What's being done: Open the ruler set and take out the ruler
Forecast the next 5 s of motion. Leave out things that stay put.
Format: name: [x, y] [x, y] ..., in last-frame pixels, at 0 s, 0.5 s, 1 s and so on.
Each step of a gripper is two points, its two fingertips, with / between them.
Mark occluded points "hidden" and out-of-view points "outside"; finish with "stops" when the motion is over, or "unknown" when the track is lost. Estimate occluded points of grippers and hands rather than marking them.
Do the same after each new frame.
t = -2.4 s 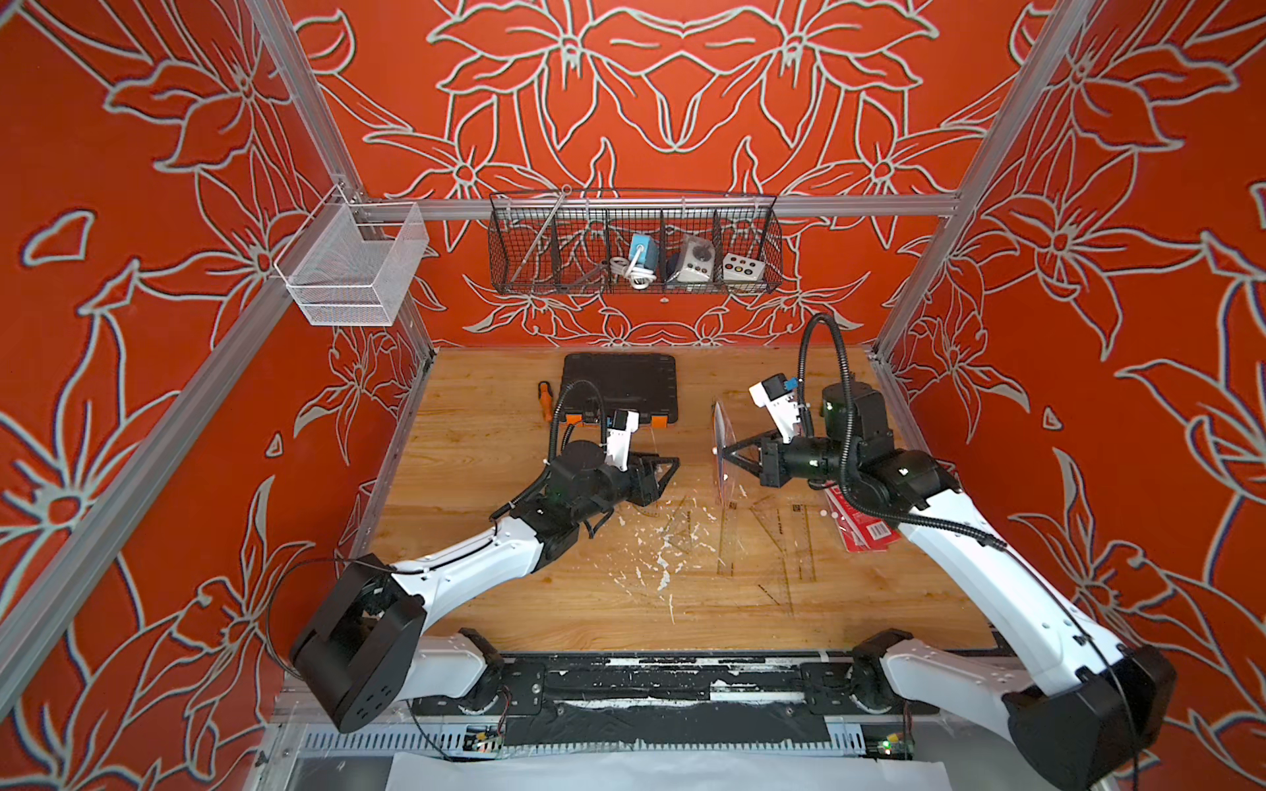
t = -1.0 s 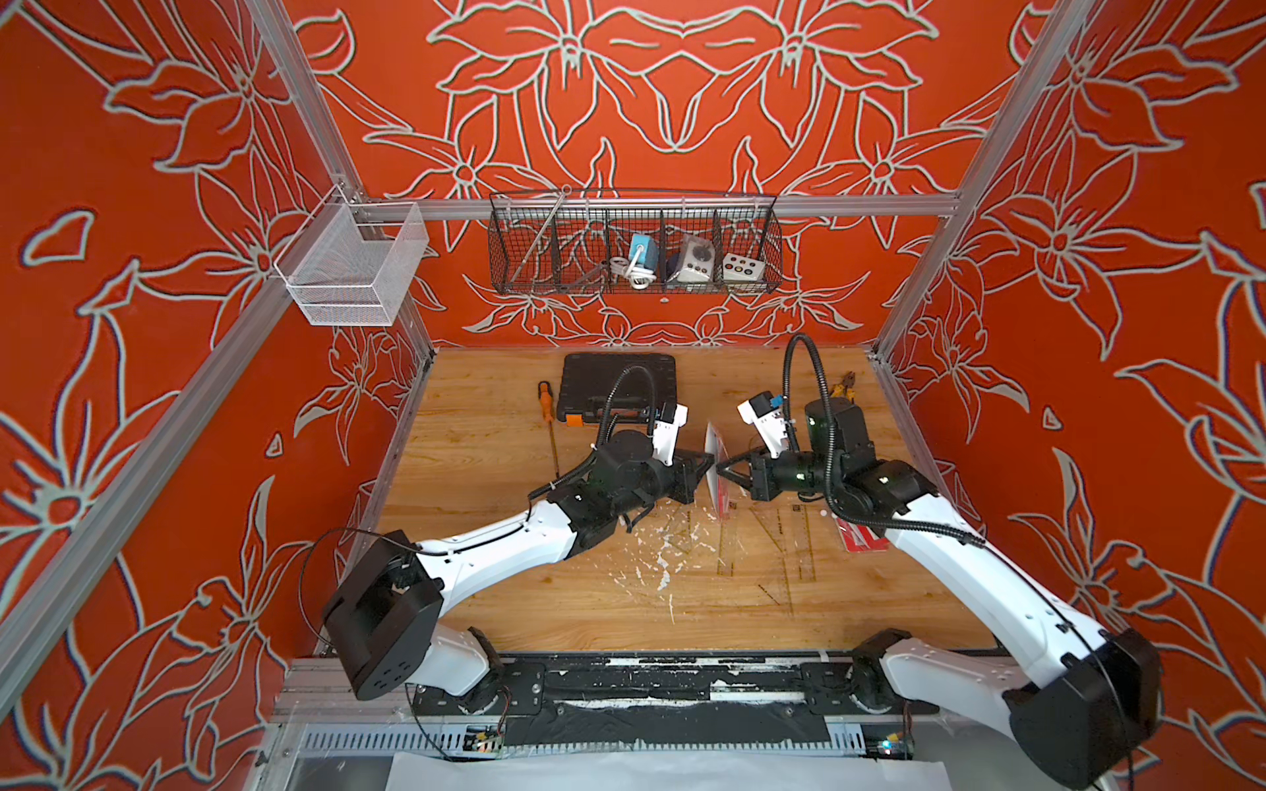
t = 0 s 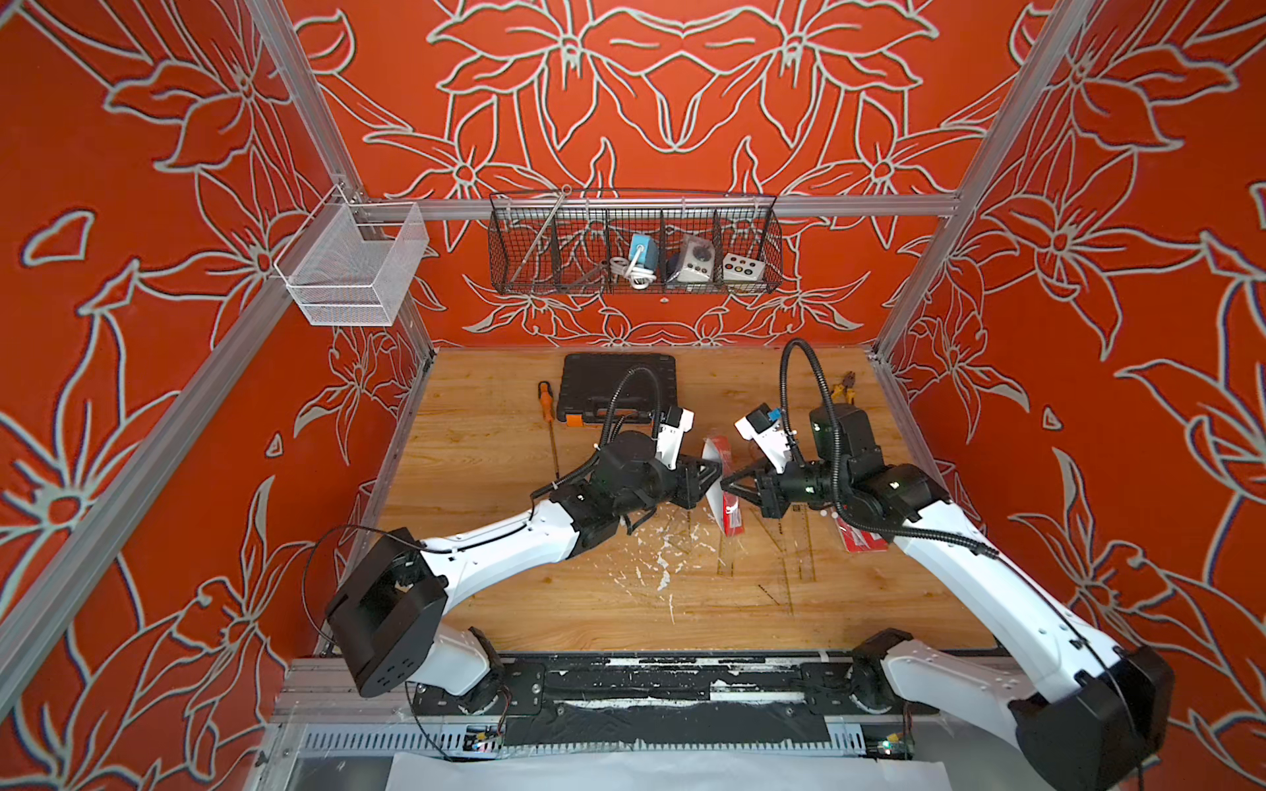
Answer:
red ruler set package: [722, 486] [728, 490] [738, 490] [742, 486] [738, 477] [736, 469] [735, 462] [732, 460] [729, 457] [736, 452] [748, 448]
robot's left gripper: [715, 466]/[722, 468] [718, 475]/[724, 477] [726, 479]/[734, 481] [738, 480]/[740, 480] [733, 477]/[733, 477] [726, 472]/[726, 472] [725, 464]/[725, 464] [724, 455]/[724, 455] [714, 459]/[714, 459] [694, 452]/[694, 452] [686, 441]/[686, 441]
robot's right gripper: [722, 484]/[722, 484] [732, 486]/[732, 486] [730, 488]/[731, 487] [732, 488]/[732, 488] [736, 486]/[736, 486] [739, 481]/[739, 481] [735, 478]/[735, 478] [733, 465]/[733, 465] [736, 457]/[736, 457] [744, 451]/[744, 451] [757, 448]/[757, 448]

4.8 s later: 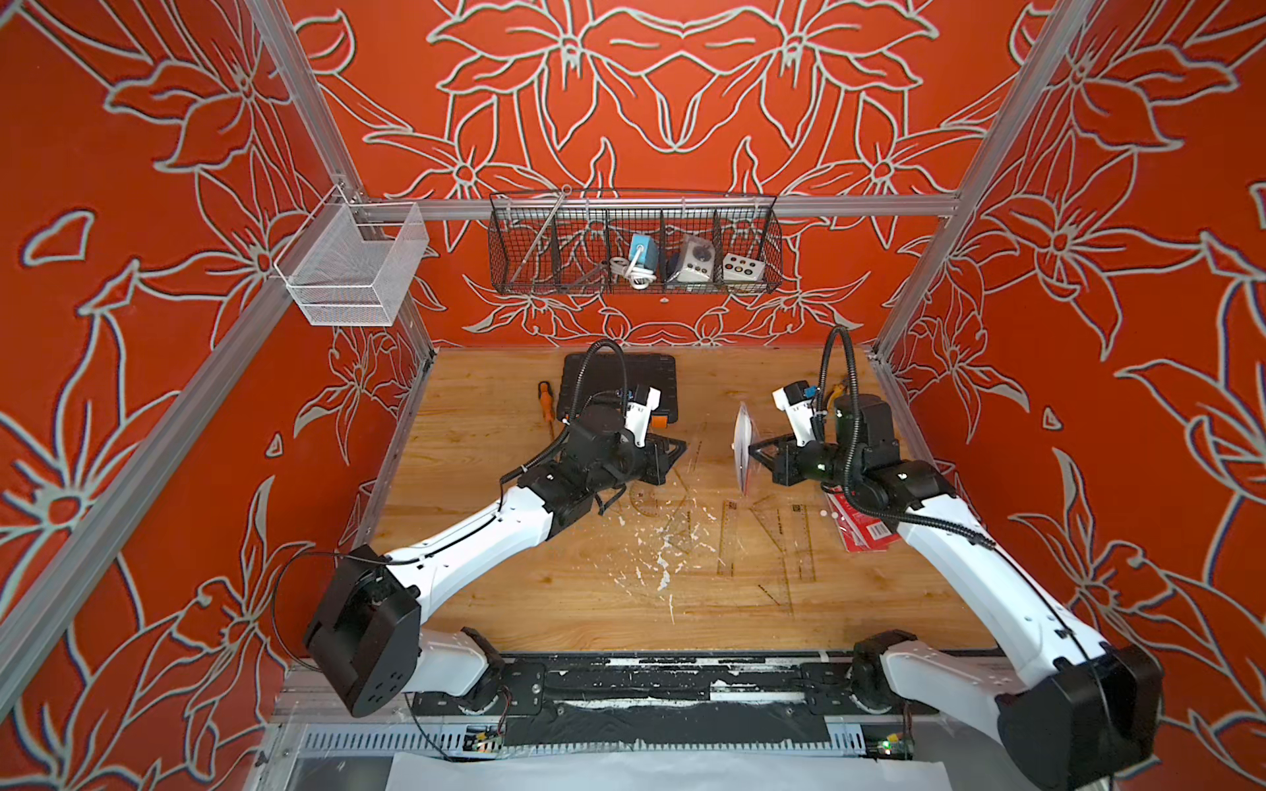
red ruler set package: [742, 449] [756, 447] [758, 447] stops
clear triangle ruler: [694, 463] [712, 461] [719, 464] [729, 472] [738, 481] [740, 479] [738, 476] [736, 474] [732, 468] stops
robot's left gripper: [685, 446]/[685, 446] [700, 443]/[700, 443] [706, 436]/[706, 436] [733, 469]/[737, 470] [730, 483]/[734, 485] [738, 485]/[742, 487] [737, 485]/[742, 486] [733, 487]/[738, 489] [736, 468]/[742, 469] [724, 444]/[729, 445] [706, 467]/[712, 468]
robot's right gripper: [751, 448]/[751, 448] [762, 450]/[763, 450] [767, 450]/[767, 450] [768, 450]/[768, 449] [771, 452]/[772, 452] stops

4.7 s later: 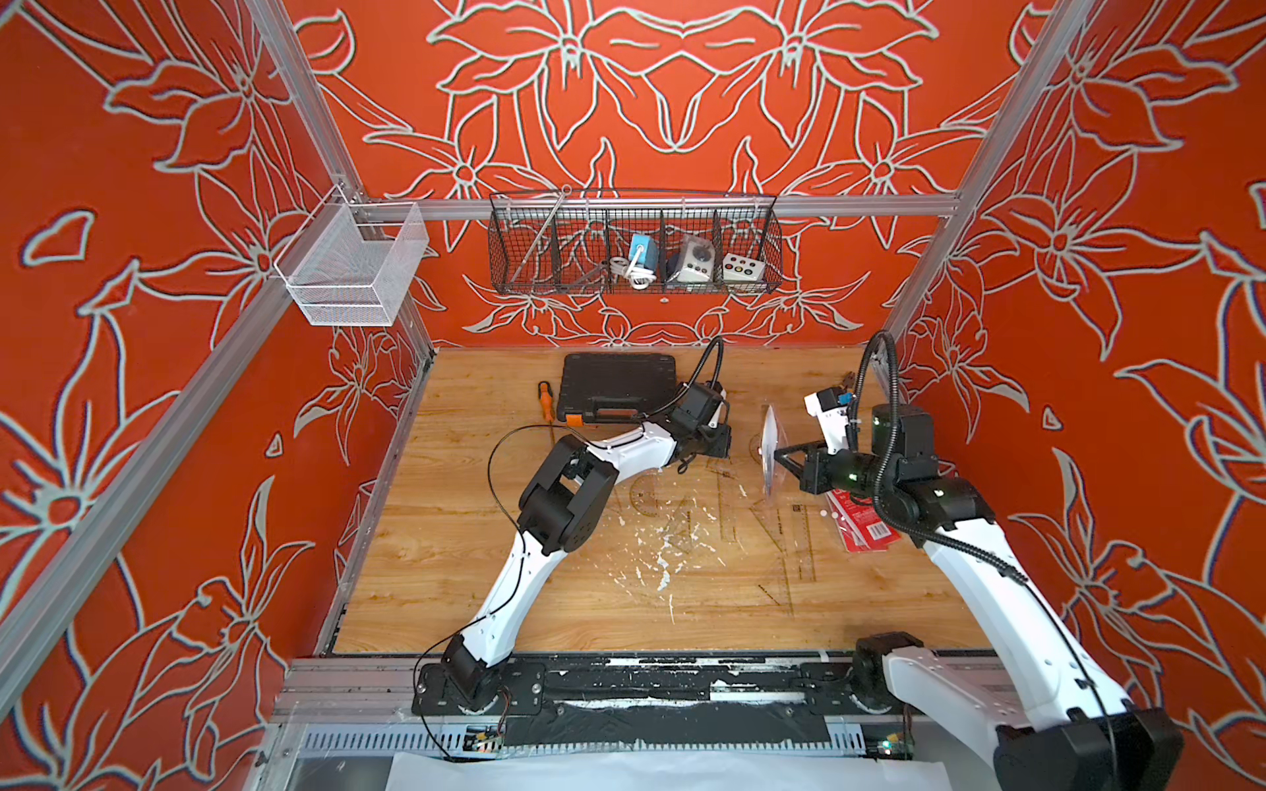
clear protractor: hidden hidden hidden hidden hidden hidden hidden hidden hidden [731, 488] [706, 551]
robot's left gripper: [723, 440]/[728, 440] [708, 475]/[714, 476] [713, 460]/[719, 463] [758, 486]/[768, 490] [764, 478]/[775, 482] [762, 475]/[770, 478] [762, 469]/[765, 470] [760, 465]/[760, 465] [760, 449]/[760, 449] [711, 445]/[711, 445] [702, 543]/[702, 543]

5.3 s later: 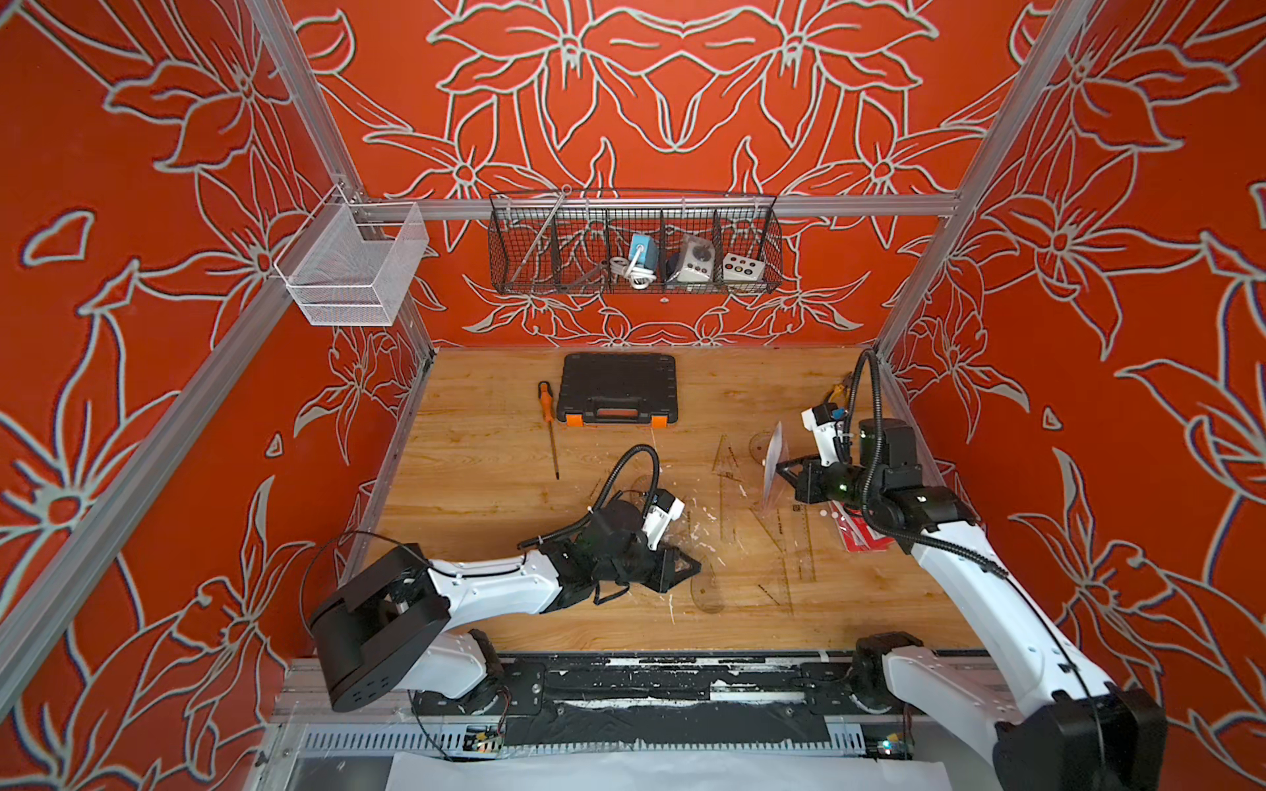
robot's left gripper: [699, 569]/[699, 569] [715, 570]/[715, 570] [709, 568]/[711, 568] [720, 522]/[727, 524] [752, 478]/[758, 481] [775, 465]/[777, 465] [773, 466]/[773, 466] [772, 466]/[774, 466] [758, 464]/[758, 464] [771, 472]/[773, 473] [767, 479]/[776, 483]

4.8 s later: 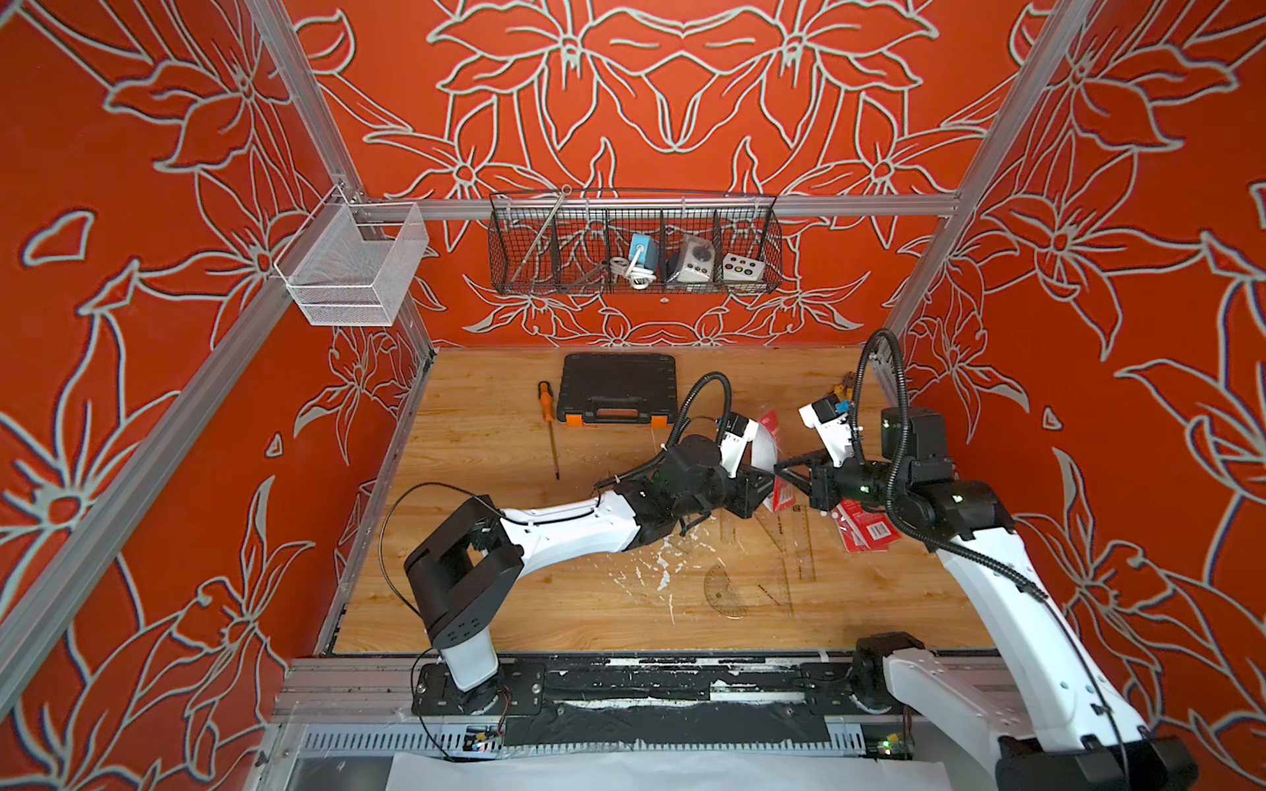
clear straight ruler: hidden hidden hidden hidden [742, 453] [694, 507] [648, 566] [654, 582] [660, 584] stops
robot's left gripper: [772, 478]/[779, 481] [770, 478]/[778, 481] [771, 463]/[771, 463] [755, 467]/[755, 467] [738, 452]/[738, 452] [671, 472]/[671, 472] [638, 562]/[638, 562] [644, 579]/[644, 579] [648, 575]/[648, 575] [645, 568]/[651, 566] [666, 477]/[672, 477]

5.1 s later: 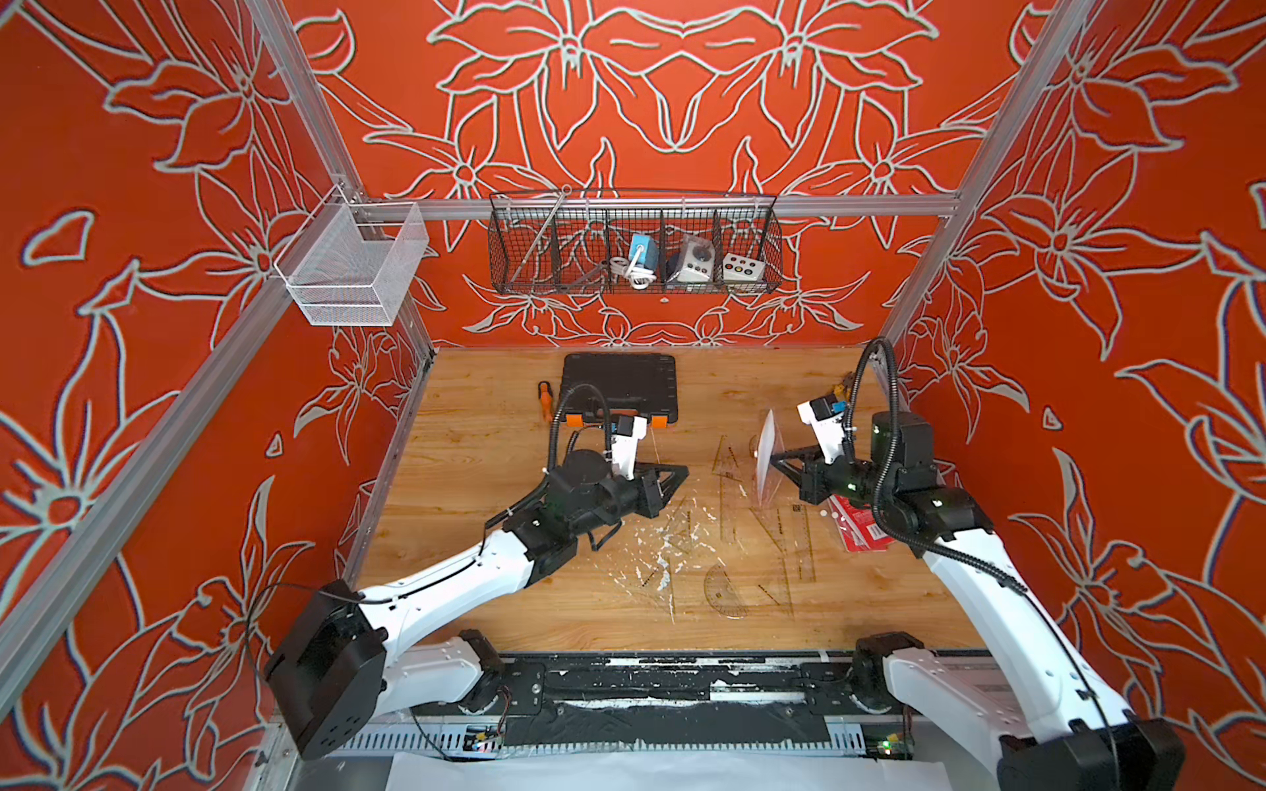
robot's left gripper: [682, 471]/[688, 472] [743, 457]/[746, 458] [746, 460]/[748, 460] [742, 457]/[749, 458] [750, 457]/[760, 460] [756, 451]/[767, 456] [769, 451]/[775, 454] [780, 456]/[781, 457] [763, 461]/[763, 461] [745, 457]/[745, 457] [725, 397]/[725, 397]
robot's right gripper: [772, 459]/[772, 458] [756, 464]/[756, 463] [752, 466]/[753, 465] [750, 467]/[751, 467] [749, 467]/[749, 467] [748, 468]/[748, 468] [745, 473]/[745, 473] [747, 476]/[747, 475] [756, 472]/[756, 471] [758, 457]/[758, 457] [763, 468]/[764, 468]

